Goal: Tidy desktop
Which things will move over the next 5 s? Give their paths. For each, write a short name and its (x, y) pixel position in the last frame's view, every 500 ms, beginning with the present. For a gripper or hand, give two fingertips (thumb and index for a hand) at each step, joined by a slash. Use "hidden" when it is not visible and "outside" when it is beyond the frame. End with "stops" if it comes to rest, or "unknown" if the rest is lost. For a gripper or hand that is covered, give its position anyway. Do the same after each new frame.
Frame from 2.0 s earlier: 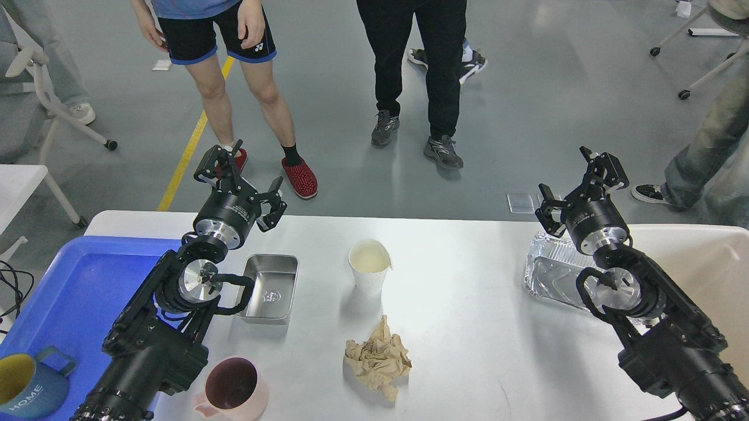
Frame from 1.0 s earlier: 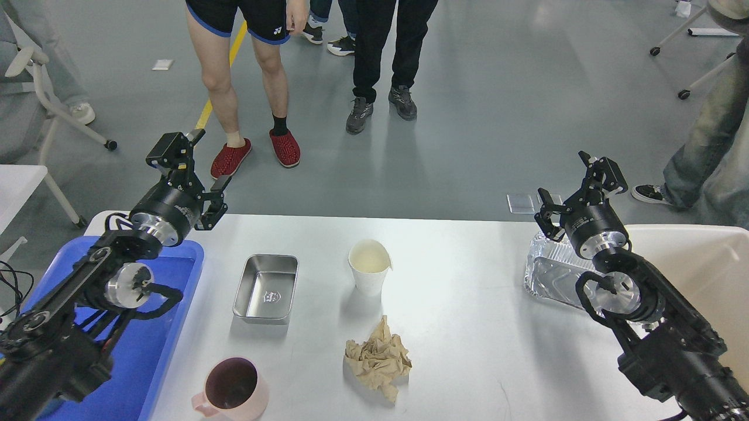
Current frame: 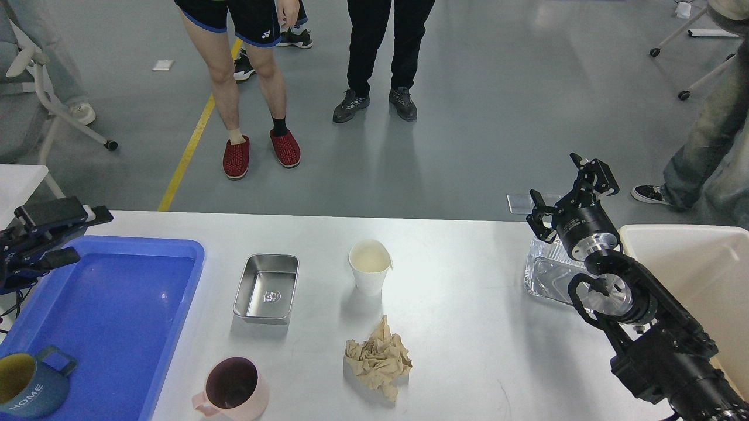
pink mug: (233, 392) (233, 392) (233, 392) (233, 392) (236, 393) (237, 391) (242, 367) (194, 281) (101, 274) (103, 307) (81, 353)
robot's left gripper: (104, 215)/(72, 252) (100, 241)/(60, 273) (192, 313)/(153, 331) (247, 348)/(212, 361) (242, 363)/(214, 373) (225, 373)/(218, 376) (222, 366)/(222, 366) (173, 275)/(173, 275) (71, 266)/(71, 267) (75, 305)/(73, 305) (52, 353)/(49, 354)
robot's right gripper: (572, 150)/(535, 183) (572, 151)/(535, 185) (567, 152)/(531, 185) (569, 153)/(533, 187) (569, 156)/(533, 189) (571, 161)/(534, 194) (570, 162)/(534, 195) (568, 162)/(531, 195) stops

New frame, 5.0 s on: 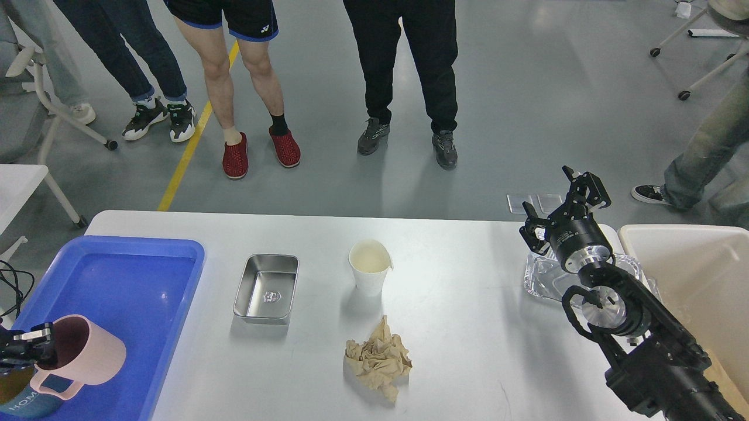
pink mug: (81, 354) (98, 378) (98, 375) (101, 366) stops
hand on the right: outside (282, 6)/(287, 14) (266, 19)/(270, 31) (288, 18)/(291, 26) (288, 18)/(290, 27) (288, 13)/(292, 23) (294, 18)/(297, 28) (291, 18)/(295, 29) stops
robot's left gripper: (52, 354)/(49, 355) (77, 375)/(60, 384) (85, 368)/(47, 387) (91, 354)/(37, 383) (91, 354)/(37, 383) (92, 352)/(39, 381) (95, 350)/(42, 379) (84, 273)/(33, 300) (62, 178)/(9, 203) (151, 196)/(103, 211) (229, 251)/(189, 264)

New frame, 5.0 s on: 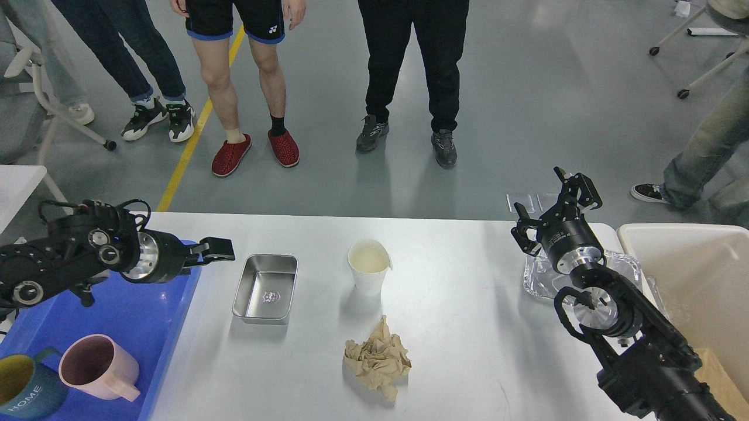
small steel tray: (267, 289) (267, 289) (271, 286) (274, 276) (216, 222) (144, 200) (114, 200) (95, 232) (95, 281) (113, 296) (115, 295)
robot's left gripper: (228, 250)/(188, 263) (262, 277)/(232, 289) (255, 291)/(253, 292) (256, 290)/(256, 290) (201, 229)/(201, 229) (115, 213)/(115, 213) (94, 208)/(94, 208) (70, 250)/(70, 250) (72, 302)/(71, 302) (95, 294)/(63, 320) (93, 288)/(55, 324)

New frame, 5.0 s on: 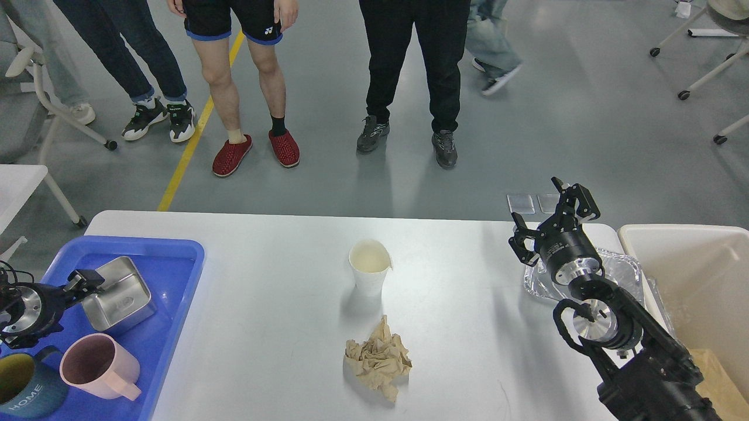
robot's left gripper: (93, 288)/(55, 324) (99, 260)/(64, 297) (136, 154)/(102, 187) (186, 124)/(154, 157) (248, 114)/(255, 162) (243, 160)/(273, 202) (195, 201)/(232, 233) (230, 205)/(262, 240) (236, 202)/(270, 236) (248, 205)/(281, 238) (249, 205)/(282, 238)
robot's right gripper: (552, 173)/(516, 206) (552, 172)/(516, 205) (551, 172)/(515, 204) (549, 174)/(513, 206) (552, 176)/(515, 208) (552, 178)/(516, 210) (551, 178)/(516, 210) (555, 177)/(519, 210) (590, 183)/(574, 225) (713, 208)/(730, 259) outside

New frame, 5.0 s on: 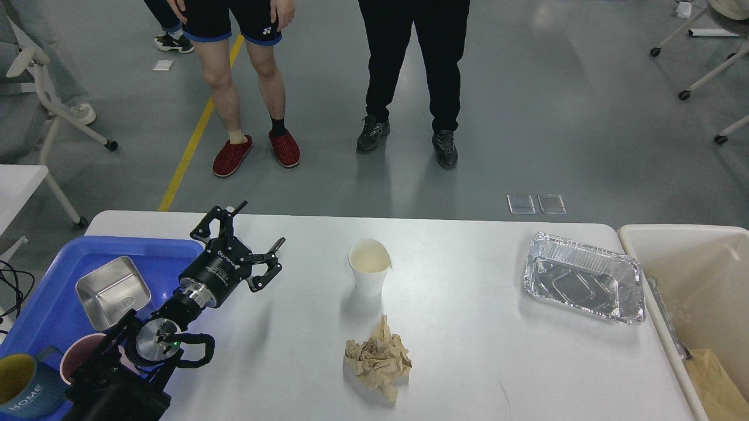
aluminium foil tray: (584, 278) (584, 278) (584, 278) (584, 278) (584, 278) (569, 263) (554, 255) (533, 203) (509, 225) (496, 217) (472, 194)
robot's right gripper: outside (705, 275)/(744, 314) (656, 280)/(687, 316) (631, 277)/(662, 307) (619, 289)/(635, 303) (609, 284)/(609, 284) (595, 284)/(595, 284) (581, 226)/(581, 226) (557, 240)/(557, 240) (547, 225)/(547, 225) (521, 199)/(521, 199)

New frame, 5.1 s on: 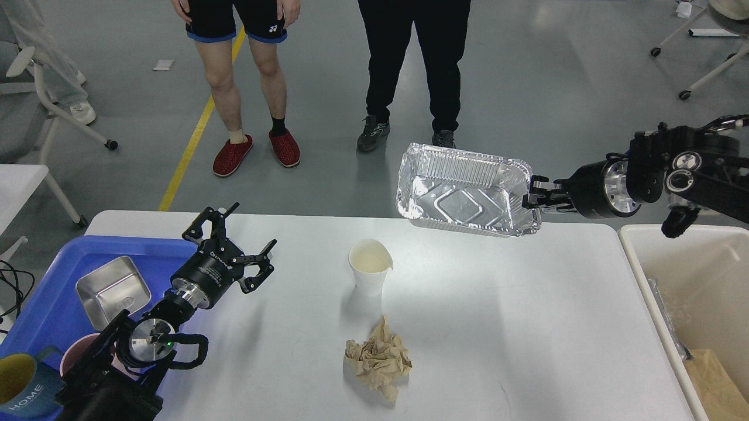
aluminium foil tray: (468, 191) (461, 222) (446, 224) (444, 225) (447, 225) (447, 224) (445, 225) (446, 227) (446, 229) stops
robot's left gripper: (241, 207)/(274, 240) (247, 211)/(278, 246) (247, 214)/(278, 248) (242, 204)/(272, 239) (221, 233)/(215, 275) (173, 246)/(142, 280) (97, 233)/(57, 268) (222, 213)/(185, 236) (335, 222)/(299, 240) (348, 242)/(318, 255) (360, 252)/(331, 265)
robot's right gripper: (519, 200)/(519, 200) (512, 227)/(512, 227) (497, 227)/(497, 227) (495, 228)/(495, 228) (498, 229)/(498, 229) (498, 228)/(498, 228) (496, 229)/(496, 229) (497, 231)/(497, 231) (497, 234)/(497, 234) stops

